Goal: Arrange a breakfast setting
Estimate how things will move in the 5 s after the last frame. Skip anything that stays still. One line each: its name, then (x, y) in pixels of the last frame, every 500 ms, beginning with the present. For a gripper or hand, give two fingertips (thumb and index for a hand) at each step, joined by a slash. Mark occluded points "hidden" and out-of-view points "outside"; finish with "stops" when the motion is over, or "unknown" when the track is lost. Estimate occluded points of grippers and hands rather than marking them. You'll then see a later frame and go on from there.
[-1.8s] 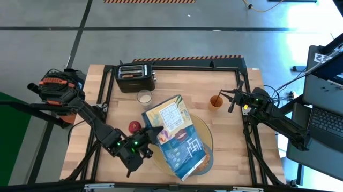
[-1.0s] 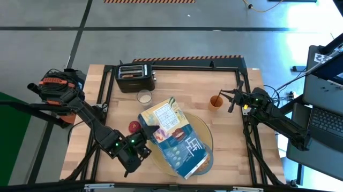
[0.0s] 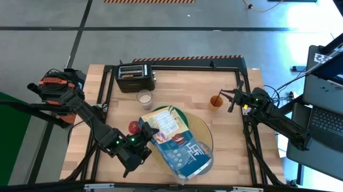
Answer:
blue cereal box: (175, 142) (174, 142) (176, 137) (176, 134) (177, 133) (178, 131) (179, 129) (182, 118) (189, 92) (195, 67) (203, 52)
robot's left gripper: (159, 130)/(157, 134) (160, 127)/(156, 131) (166, 121)/(161, 123) (167, 119)/(162, 120) (169, 119)/(165, 120) (167, 120)/(163, 122) (162, 121)/(159, 124) (165, 104)/(162, 110) (172, 79)/(170, 84) (178, 62)/(178, 66) (190, 62)/(189, 67)

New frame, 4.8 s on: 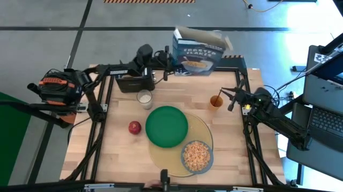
blue cereal box: (199, 52) (209, 53) (212, 56) (207, 50) (210, 53) (209, 59) (208, 64) (207, 69) (206, 70) (204, 71) (203, 69)
human hand: (160, 186)/(161, 181) outside outside outside outside outside outside (173, 182)/(174, 174) (172, 184)/(174, 175) (170, 185)/(173, 177) (167, 186)/(170, 177)
robot's left gripper: (183, 61)/(183, 66) (196, 63)/(195, 67) (195, 65)/(195, 69) (195, 62)/(194, 66) (195, 64)/(194, 68) (196, 68)/(196, 72) (195, 71)/(195, 75) (194, 69)/(194, 76) (193, 69)/(194, 77) (193, 66)/(194, 74) (192, 66)/(194, 74)
robot's right gripper: (221, 89)/(221, 88) (225, 81)/(226, 81) (228, 75)/(233, 70) (219, 65)/(227, 55) (220, 62)/(227, 53) (212, 67)/(217, 57) (212, 72)/(214, 66) (211, 76)/(213, 71) (212, 76)/(214, 70) (212, 77)/(216, 68) (216, 76)/(221, 65)

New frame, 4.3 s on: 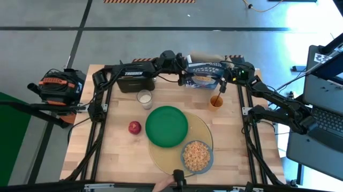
blue cereal box: (205, 71) (203, 70) (202, 69) (201, 67) (201, 67) (201, 68) (202, 68) (202, 69) (200, 69) (196, 69) (193, 69)
human hand: (171, 185)/(174, 177) (168, 186)/(171, 177) (166, 186)/(168, 177) (163, 187)/(165, 177) (163, 188)/(165, 177) (162, 188)/(165, 178) (164, 189)/(167, 181) (164, 191)/(169, 184) (163, 190)/(167, 182) (164, 188)/(162, 177) (161, 186)/(160, 173)
robot's left gripper: (193, 67)/(195, 75) (193, 66)/(194, 74) (190, 64)/(191, 72) (186, 60)/(189, 68) (187, 62)/(189, 71) (187, 63)/(189, 71) (187, 62)/(190, 70) (193, 63)/(195, 71) (190, 59)/(194, 70) (188, 54)/(193, 67) (187, 50)/(192, 63)
robot's right gripper: (212, 76)/(215, 70) (214, 75)/(219, 65) (217, 75)/(223, 64) (217, 76)/(222, 66) (217, 72)/(224, 62) (221, 63)/(230, 54) (217, 65)/(225, 56) (218, 61)/(227, 52) (215, 62)/(223, 53) (210, 68)/(216, 57) (209, 70)/(216, 59)

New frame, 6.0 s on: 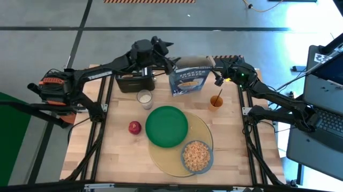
robot's left gripper: (174, 44)/(181, 57) (162, 54)/(170, 66) (167, 55)/(175, 66) (171, 53)/(178, 65) (169, 52)/(176, 64) (158, 53)/(167, 65) (145, 74)/(154, 86) (143, 73)/(149, 80) (132, 63)/(138, 67) (132, 64)/(137, 68) (125, 72)/(128, 77)
robot's right gripper: (212, 68)/(219, 58) (212, 63)/(220, 53) (208, 65)/(216, 54) (210, 66)/(217, 56) (215, 65)/(223, 55) (223, 66)/(232, 57) (211, 92)/(213, 79) (208, 99)/(211, 85) (190, 114)/(191, 99) (180, 109)/(179, 95) (186, 101)/(186, 88)

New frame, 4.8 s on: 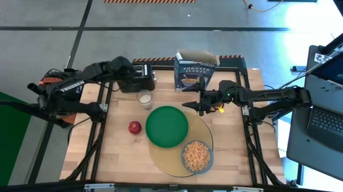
slice of toast: hidden hidden (128, 76) (128, 76) (128, 76) (128, 76) (129, 75) (132, 72) (134, 68) (143, 75) (154, 92)
robot's left gripper: (130, 72)/(133, 77) (126, 71)/(129, 76) (125, 72)/(127, 76) (128, 71)/(130, 76) (130, 72)/(132, 77) (131, 74)/(131, 75) (131, 72)/(131, 73) (128, 64)/(128, 65) (124, 53)/(125, 54) (139, 73)/(139, 74) (145, 91)/(145, 92)
robot's right gripper: (182, 104)/(182, 91) (186, 101)/(186, 88) stops

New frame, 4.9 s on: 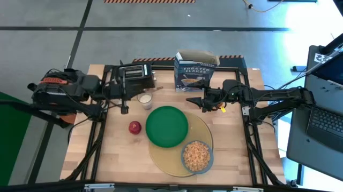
slice of toast: (153, 89) (155, 106) (166, 115) (174, 123) (173, 127) (173, 130) (174, 132) stops
robot's left gripper: (145, 89)/(145, 90) (147, 105)/(147, 106) (162, 120)/(162, 121) (174, 131)/(174, 132) (173, 135)/(173, 135) (173, 133)/(172, 134) (175, 136)/(175, 137) (175, 139)/(174, 140) (178, 142)/(176, 145) (173, 134)/(172, 138) (150, 117)/(150, 124)

